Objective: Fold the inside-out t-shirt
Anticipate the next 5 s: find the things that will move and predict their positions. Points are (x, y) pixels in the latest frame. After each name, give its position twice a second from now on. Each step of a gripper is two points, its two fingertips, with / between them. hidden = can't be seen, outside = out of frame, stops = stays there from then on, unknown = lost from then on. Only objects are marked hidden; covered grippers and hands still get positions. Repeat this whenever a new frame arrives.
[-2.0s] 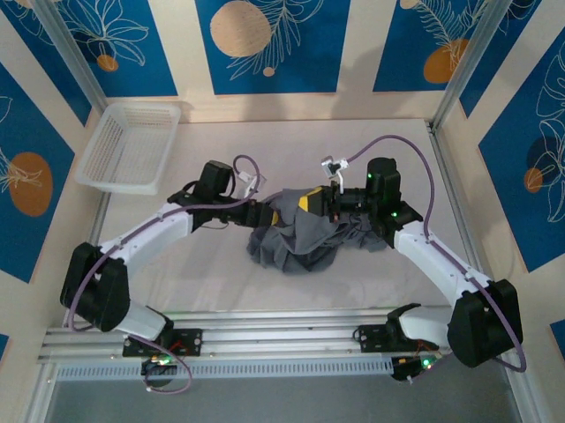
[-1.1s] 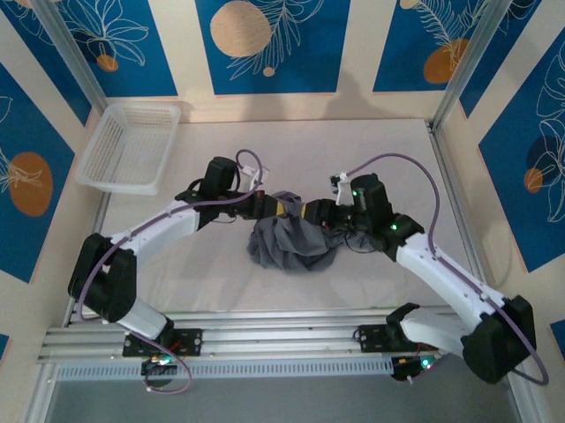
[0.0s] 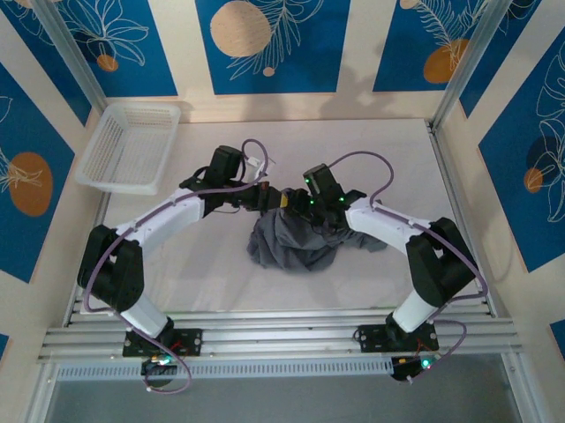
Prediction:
gray t-shirt: (313, 229) (313, 228) (312, 228) (312, 229) (311, 229) (311, 229) (311, 229) (312, 229) (315, 219) (329, 183) (312, 130)
robot's left gripper: (286, 204)/(287, 204) (284, 205)/(284, 205) (258, 186)/(258, 186) (250, 213)/(252, 213) (227, 209)/(241, 208) (222, 219)/(242, 217) (222, 225)/(242, 222) (221, 226)/(241, 224) (237, 243)/(254, 239) (261, 228)/(261, 228) (190, 101)/(191, 101)
robot's right gripper: (287, 204)/(301, 212) (306, 206)/(307, 206) (335, 206)/(335, 206) (302, 195)/(309, 198) (295, 260)/(295, 242) (290, 265)/(281, 248) (287, 259)/(278, 246) (284, 253)/(283, 253) (306, 166)/(307, 165) (353, 79)/(353, 79) outside

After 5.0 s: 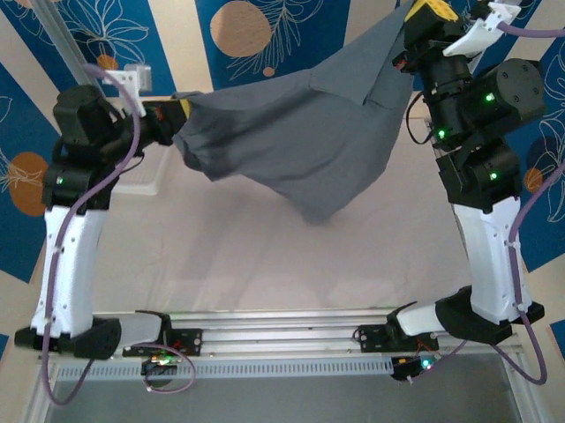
gray t-shirt: (312, 130) (310, 176) (297, 204) (296, 209) (296, 191) (296, 173) (297, 157) (311, 146) (325, 136) (317, 152) (310, 169)
robot's left gripper: (189, 104)/(189, 104) (214, 169)/(214, 169) (223, 191)/(238, 191) (239, 211)/(255, 215) (238, 188)/(251, 194) (253, 193)/(253, 193) (163, 95)/(163, 95) (166, 62)/(167, 62) (128, 43)/(128, 43) (136, 54)/(136, 54) (108, 74)/(108, 74)
robot's right gripper: outside (367, 113)/(367, 113) (387, 143)/(387, 143) (381, 166)/(381, 166) (381, 167)/(382, 168) (386, 167)/(386, 167) (454, 106)/(455, 106) (518, 13)/(519, 14) outside outside outside

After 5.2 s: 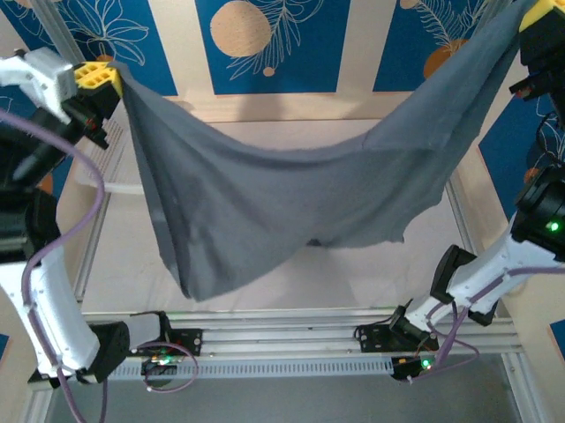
gray t-shirt: (307, 174) (301, 193) (282, 243) (281, 246) (281, 246) (282, 241) (288, 225) (293, 212) (293, 211) (296, 203) (298, 196)
robot's left gripper: (115, 65)/(116, 65) (175, 92)/(187, 92) (181, 95)/(204, 94) (211, 201)/(211, 201) (217, 216)/(217, 216) (228, 205)/(229, 205) (240, 177)/(241, 177) (212, 166)/(225, 163) (219, 217)/(232, 214) (236, 209)/(244, 206) (226, 185)/(238, 182)
robot's right gripper: outside (432, 20)/(439, 30) (428, 25)/(444, 48) (286, 211)/(299, 209) (329, 240)/(329, 240) (340, 218)/(341, 219) (341, 178)/(341, 178) (370, 199)/(374, 202) (358, 254)/(364, 261) (361, 225)/(362, 225) (379, 203)/(381, 205)

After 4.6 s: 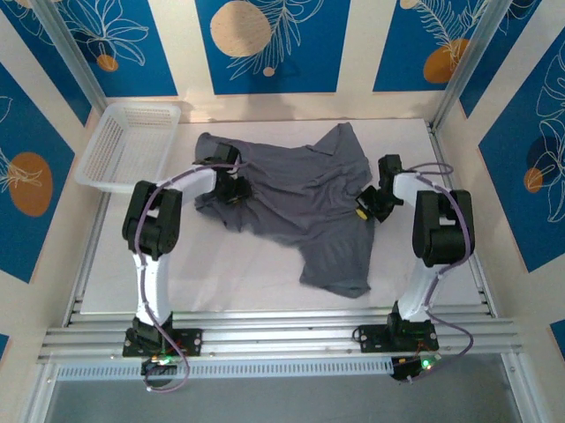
gray t-shirt: (298, 198) (298, 195) (298, 195) (294, 189) (291, 184) (290, 183) (291, 181) (292, 180) (294, 178) (293, 183) (291, 188)
robot's left gripper: (239, 199)/(248, 196) (212, 193)/(224, 189) (208, 230)/(219, 226) (202, 234)/(216, 228) (213, 218)/(222, 214) (213, 207)/(213, 207) (194, 153)/(194, 153) (200, 172)/(208, 169) (207, 190)/(215, 185) (215, 186)/(216, 186) (181, 186)/(181, 186)
robot's right gripper: (361, 213)/(361, 213) (383, 222)/(389, 229) (366, 271)/(379, 284) (369, 245)/(369, 245) (361, 194)/(362, 194) (367, 191)/(367, 192) (420, 170)/(420, 171) (397, 172)/(398, 173) (392, 172)/(392, 172) (390, 172)/(391, 173) (404, 211)/(404, 211)

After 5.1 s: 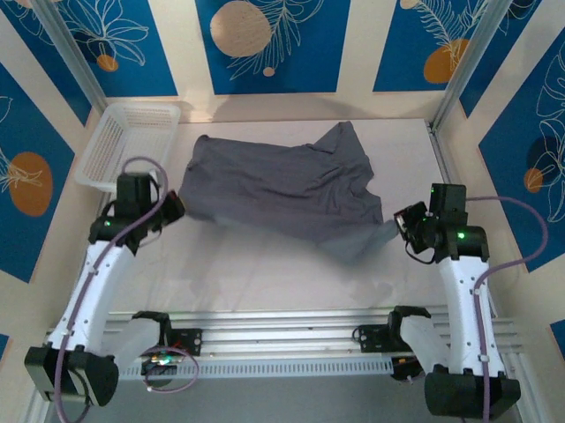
gray t-shirt: (290, 189) (287, 196) (284, 203) (282, 206) (282, 202) (281, 199) (281, 196) (281, 195) (281, 195) (281, 196) (280, 202)
robot's left gripper: (181, 205)/(181, 205) (175, 256)/(175, 256) (167, 266)/(167, 266) (167, 255)/(167, 254) (170, 228)/(170, 228) (180, 197)/(180, 197) (180, 208)/(181, 208) (174, 205)/(184, 199) (199, 196)/(199, 195) (205, 216)/(205, 216) (204, 226)/(204, 226)
robot's right gripper: (399, 221)/(399, 222) (393, 240)/(394, 240) (383, 251)/(383, 252) (372, 225)/(372, 226) (372, 197)/(372, 197) (373, 173)/(373, 174) (369, 168)/(369, 168) (362, 147)/(368, 159) (353, 203)/(353, 203) (348, 226)/(348, 226) (355, 234)/(355, 235)

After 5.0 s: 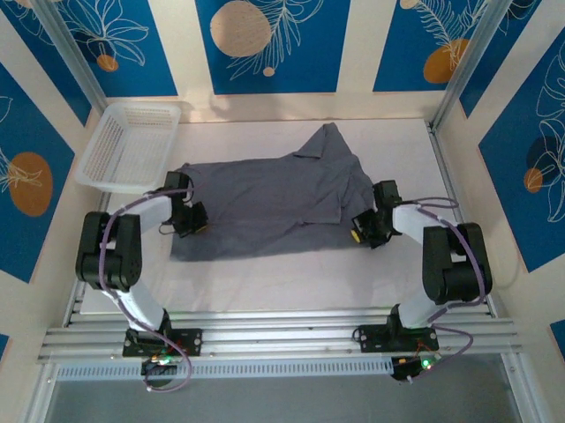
gray t-shirt: (280, 203) (280, 220) (280, 232) (280, 232) (280, 232) (280, 232) (280, 230) (280, 229) (280, 229) (284, 227) (288, 225)
robot's left gripper: (204, 227)/(204, 227) (201, 251)/(201, 251) (194, 223)/(206, 216) (191, 200)/(206, 194) (191, 205)/(206, 198) (191, 207)/(206, 200) (190, 208)/(205, 201) (190, 208)/(205, 201) (190, 210)/(205, 203) (175, 204)/(192, 197) (182, 187)/(197, 182)
robot's right gripper: (356, 235)/(356, 235) (369, 268)/(369, 269) (348, 186)/(353, 193) (317, 167)/(323, 173) (315, 173)/(322, 180) (316, 173)/(317, 173) (294, 130)/(307, 139) (351, 160)/(370, 164) (337, 171)/(351, 172) (345, 167)/(345, 167) (361, 167)/(361, 167)

